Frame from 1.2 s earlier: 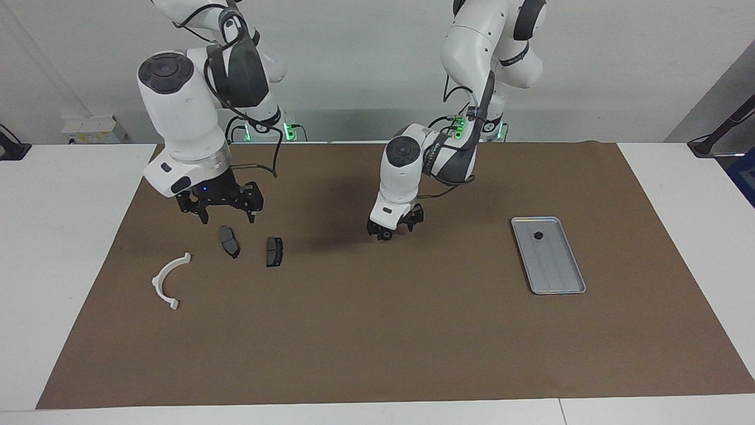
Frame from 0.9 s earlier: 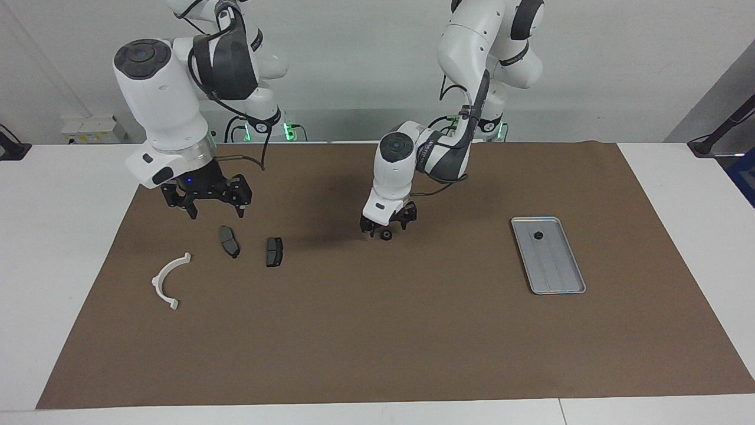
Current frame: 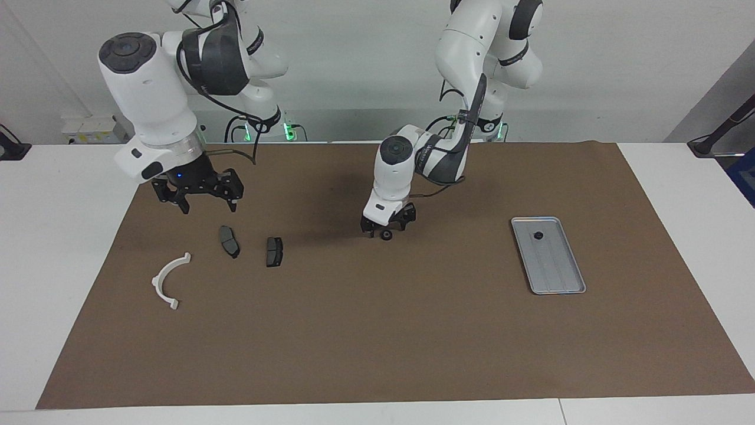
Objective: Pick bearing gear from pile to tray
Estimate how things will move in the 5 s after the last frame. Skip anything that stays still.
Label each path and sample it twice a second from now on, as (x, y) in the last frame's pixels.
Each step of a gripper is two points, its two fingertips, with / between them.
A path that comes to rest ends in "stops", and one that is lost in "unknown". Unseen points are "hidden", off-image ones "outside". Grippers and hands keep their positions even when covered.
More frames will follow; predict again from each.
small black bearing gear: (386, 235) (387, 235) (436, 244) (494, 253) (573, 256) (566, 266) (560, 271) (555, 273) stops
robot's left gripper: (372, 235)/(400, 229) (379, 234)/(391, 231) (392, 237)/(403, 234) (502, 249)/(514, 246) (573, 251)/(585, 250) (558, 261)/(570, 260) (553, 268)/(564, 267) (549, 270)/(559, 269) stops
robot's right gripper: (187, 205)/(231, 203) (180, 167)/(225, 166) (188, 167)/(231, 165) (188, 165)/(230, 164) (185, 153)/(228, 151) stops

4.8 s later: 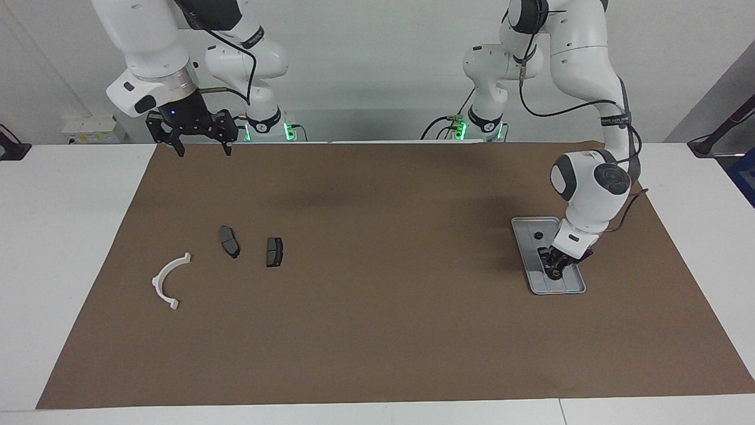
robot's left gripper: (547, 270)/(558, 269) (544, 270)/(554, 269) (531, 268)/(556, 266) (527, 266)/(557, 263) (542, 263)/(574, 260) (565, 245)/(600, 241) (583, 171)/(619, 165) (574, 168)/(608, 164) (574, 172)/(610, 168) (570, 171)/(605, 168) (566, 171)/(602, 168)

